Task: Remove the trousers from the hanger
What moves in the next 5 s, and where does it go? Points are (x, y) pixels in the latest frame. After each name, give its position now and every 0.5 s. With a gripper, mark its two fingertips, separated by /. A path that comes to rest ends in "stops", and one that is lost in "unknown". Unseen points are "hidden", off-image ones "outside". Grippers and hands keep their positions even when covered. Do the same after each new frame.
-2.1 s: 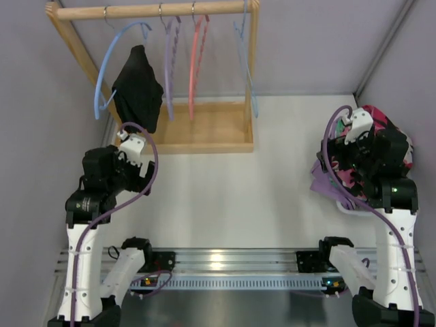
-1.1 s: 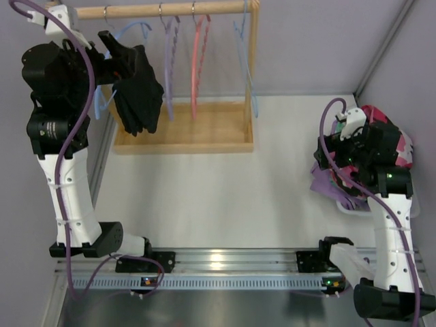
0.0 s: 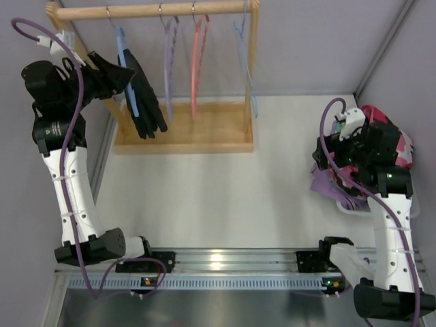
black trousers: (142, 97) (142, 97) (146, 97) (142, 96) (144, 95) (144, 96) (145, 94) (145, 98) (146, 113) (145, 123) (150, 131)
thick blue plastic hanger: (126, 65) (133, 64) (134, 65) (134, 65) (134, 65) (134, 65) (133, 63) (132, 69) (133, 92) (133, 107) (136, 116)
robot's left gripper: (119, 74)/(133, 72) (126, 68)/(136, 59) (136, 59)/(137, 55) (138, 56)/(137, 50) (139, 56)/(137, 48) (145, 55)/(144, 51) (143, 48)/(143, 46) (140, 42)/(140, 40) (146, 81)/(145, 80) (146, 97)/(145, 96) (148, 104)/(147, 103)
robot's right gripper: (314, 155)/(339, 147) (313, 155)/(338, 147) (312, 157)/(337, 150) (312, 158)/(336, 150) (311, 158)/(336, 151) (311, 158)/(335, 151) (311, 158)/(335, 151) (310, 157)/(334, 149) (297, 141)/(320, 126) (244, 152)/(260, 125) (184, 172)/(196, 143)

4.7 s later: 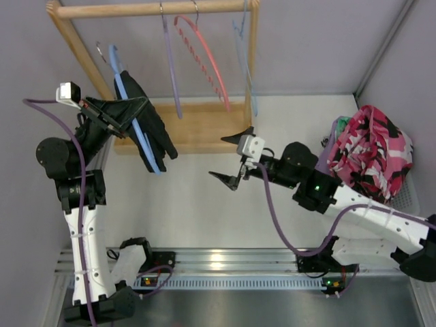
black trousers: (146, 124) (153, 137) (154, 140) (155, 140) (154, 137) (154, 138) (155, 139) (164, 143) (169, 139) (172, 106) (205, 72)
thick blue plastic hanger: (134, 109) (138, 122) (140, 126) (142, 127) (140, 124) (139, 123) (140, 124) (145, 134) (149, 143) (152, 150) (154, 157)
purple plastic hanger: (171, 61) (176, 61) (175, 61) (172, 61) (176, 61) (176, 61) (174, 61) (173, 61) (174, 61) (181, 61) (180, 60)
robot's left gripper: (147, 99)/(146, 99) (150, 107)/(149, 107) (152, 112)/(152, 111) (154, 112)/(153, 112) (153, 112)/(152, 111) (153, 111)/(152, 110) (153, 111)/(152, 110) (158, 123)/(158, 122) (162, 134)/(162, 134) (165, 140)/(164, 139) (167, 150)/(167, 149)
robot's right gripper: (209, 171)/(221, 141) (167, 176)/(179, 146) (156, 166)/(167, 143) (158, 157)/(165, 143) (157, 148)/(165, 133) (151, 150)/(162, 130) (156, 137)/(156, 137) (172, 132)/(172, 132) (172, 111)/(172, 111) (179, 91)/(180, 91) (220, 34)/(221, 33)

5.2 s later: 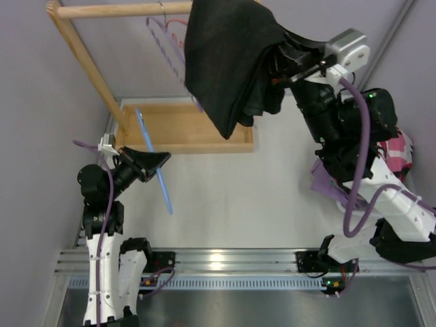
black trousers: (230, 60) (357, 75) (412, 166) (410, 164) (402, 144) (385, 141) (378, 140) stops
thick blue plastic hanger: (154, 159) (150, 151) (149, 146) (149, 146) (143, 138) (133, 124) (131, 107) (133, 82) (131, 66) (136, 60) (146, 59)
purple plastic hanger: (175, 60) (174, 61) (165, 59) (168, 58) (168, 58) (168, 60) (171, 60) stops
robot's left gripper: (168, 154)/(169, 153) (167, 150)/(168, 150) (165, 143)/(166, 142) (165, 144)/(166, 144) (161, 138)/(162, 138) (156, 131)/(156, 131) (155, 114)/(155, 113) (152, 81)/(152, 80) (145, 59)/(145, 58) (152, 48)/(152, 47) (161, 51)/(161, 50)
robot's right gripper: (264, 24)/(265, 24) (400, 56)/(401, 56) outside outside (398, 112)/(398, 112) (368, 112)/(372, 112) (356, 113)/(388, 108) (358, 96)/(393, 92) (355, 90)/(389, 88) (353, 90)/(385, 89) (351, 92)/(383, 92)

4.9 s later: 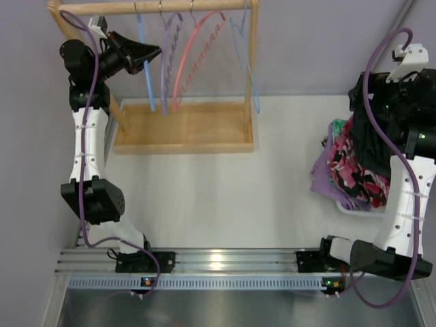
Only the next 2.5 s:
thick blue plastic hanger: (146, 59) (148, 60) (149, 60) (139, 64) (143, 60) (145, 57)
robot's left gripper: (160, 49)/(160, 48) (162, 57)/(162, 54) (153, 76)/(158, 64) (118, 99)/(127, 90) (99, 138)/(114, 128) (97, 179)/(123, 180)
robot's right gripper: (351, 92)/(384, 92) (352, 92)/(384, 91) (351, 100)/(385, 97) (345, 116)/(377, 112) (337, 130)/(366, 125) (328, 152)/(355, 147)

